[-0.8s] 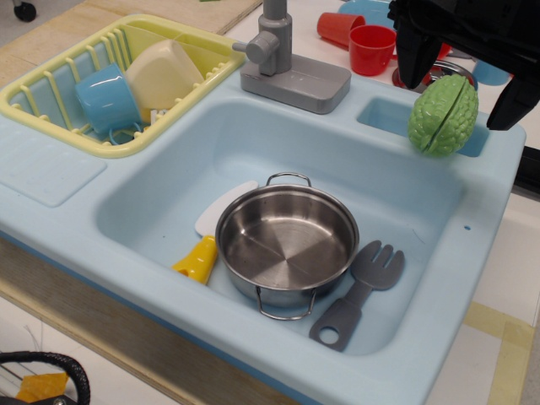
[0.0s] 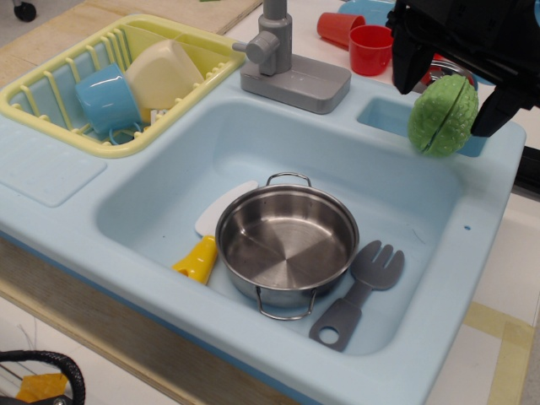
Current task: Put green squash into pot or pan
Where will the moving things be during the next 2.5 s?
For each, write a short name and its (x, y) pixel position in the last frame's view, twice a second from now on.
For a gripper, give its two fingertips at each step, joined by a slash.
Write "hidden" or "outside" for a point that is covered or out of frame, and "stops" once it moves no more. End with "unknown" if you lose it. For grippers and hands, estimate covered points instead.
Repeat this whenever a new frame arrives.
green toy squash: (443, 116) (442, 116) (441, 116) (401, 136) (361, 156) (321, 176)
black robot gripper: (402, 91)/(480, 134) (401, 106)/(475, 143) (400, 121)/(470, 152) (359, 141)/(433, 171) (317, 161)/(396, 189) (276, 181)/(359, 208)

